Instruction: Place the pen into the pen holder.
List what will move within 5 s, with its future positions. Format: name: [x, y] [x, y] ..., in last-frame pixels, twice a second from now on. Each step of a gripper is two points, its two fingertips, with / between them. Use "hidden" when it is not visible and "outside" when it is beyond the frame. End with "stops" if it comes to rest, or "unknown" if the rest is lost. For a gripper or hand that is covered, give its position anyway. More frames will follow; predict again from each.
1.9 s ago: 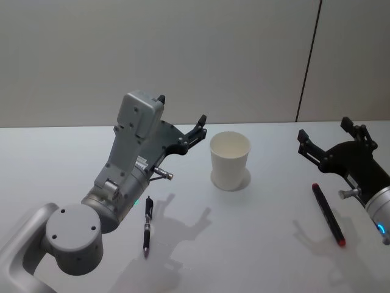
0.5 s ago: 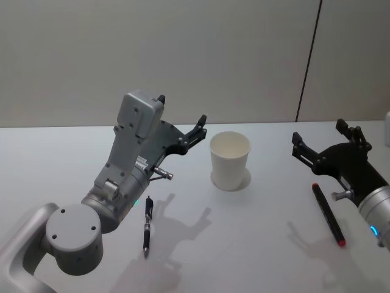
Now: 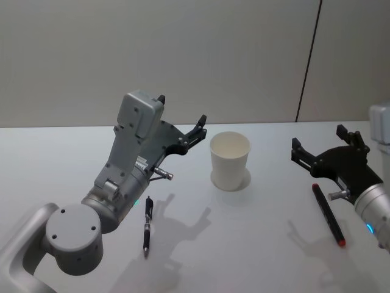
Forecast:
robot's right gripper: [293, 144]/[336, 130] [300, 151]/[341, 137] [297, 160]/[337, 147] [291, 166]/[329, 156] [291, 168]/[329, 161] [296, 171]/[333, 166] [298, 176]/[335, 171] [298, 180]/[334, 177] [298, 182]/[334, 180] [297, 184]/[332, 182] [298, 186]/[333, 183]

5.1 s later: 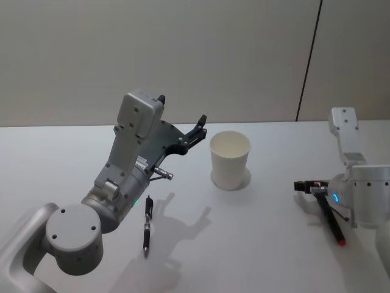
black marker with red ends: [328, 215] [328, 215] [327, 214] [325, 207] [321, 190] [313, 167] [300, 139] [283, 113] [265, 99] [249, 94] [242, 99]
robot's right gripper: [299, 186]/[333, 184] [306, 189]/[326, 187] [314, 191]/[320, 190] [314, 189]/[320, 188] [310, 166]/[316, 166] [304, 138]/[311, 138] [292, 108]/[298, 108] [274, 82]/[280, 81] [256, 68]/[263, 66] [240, 65]/[247, 63] [230, 71]/[237, 69]

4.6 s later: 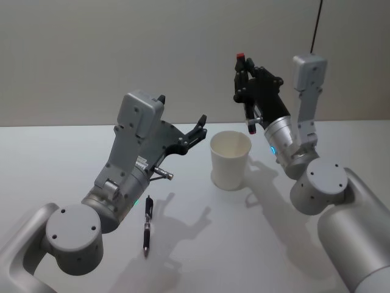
black marker with red ends: [246, 93] [241, 100] [236, 107] [233, 112] [231, 116] [227, 140] [226, 146] [227, 146] stops
white cup: [230, 160] [230, 160] [230, 160] [230, 160] [230, 160] [233, 154] stops
robot's right gripper: [238, 65]/[244, 63] [229, 73]/[236, 71] [227, 81]/[233, 79] [224, 86]/[230, 85] [223, 91]/[229, 89] [216, 94]/[234, 89] [210, 97]/[243, 87] [219, 96]/[253, 86] [240, 95]/[275, 85] [265, 99]/[302, 88] [282, 101]/[319, 87]

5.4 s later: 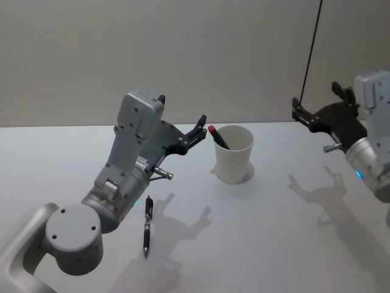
robot's left gripper: [162, 103]/[201, 123] [162, 103]/[201, 123] [162, 103]/[201, 123] [162, 103]/[201, 123] [156, 110]/[196, 128] [150, 135]/[189, 149] [145, 167]/[183, 177] [140, 190]/[178, 199] [131, 205]/[167, 215] [126, 215]/[162, 225] [127, 220]/[163, 229]
robot's right gripper: [294, 103]/[332, 87] [310, 108]/[348, 90] [323, 111]/[361, 93] [326, 113]/[365, 94] stops

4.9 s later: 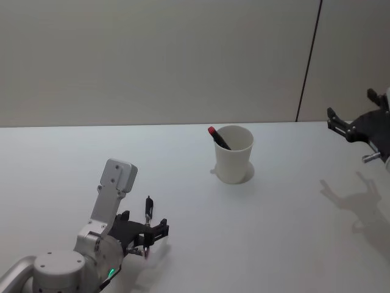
black ballpoint pen: [147, 226] [147, 226] [147, 226] [147, 226] [148, 226] [150, 225] [150, 219] [148, 204] [145, 189] [163, 164] [186, 150]
robot's left gripper: [127, 220]/[162, 229] [127, 222]/[162, 230] [127, 224]/[162, 233] [127, 227]/[162, 236] [131, 231]/[158, 239] [141, 236]/[151, 240] [142, 238]/[147, 239] [137, 228]/[142, 230] [136, 200]/[141, 202] [152, 172]/[157, 175] [175, 158]/[180, 162]

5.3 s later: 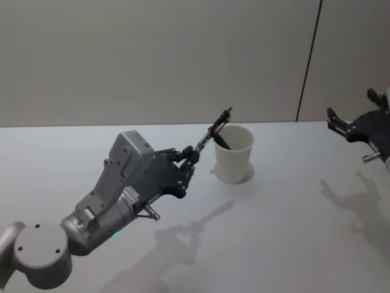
black ballpoint pen: [201, 145] [227, 144] [245, 138] [253, 128] [263, 131] [273, 134] [278, 139] [280, 142] stops
robot's left gripper: [191, 154]/[195, 158] [217, 152]/[221, 157] [233, 144]/[236, 149] [241, 134]/[244, 140] [249, 133]/[253, 138] [259, 140]/[263, 146] [264, 147]/[267, 152] stops
robot's right gripper: [328, 113]/[367, 94] [328, 113]/[367, 94] [328, 113]/[367, 94] [328, 113]/[367, 94] [328, 113]/[367, 94] [328, 113]/[367, 94] [328, 113]/[367, 94] [329, 112]/[368, 94] [336, 118]/[374, 101] [342, 130]/[377, 115] [339, 146]/[368, 133]

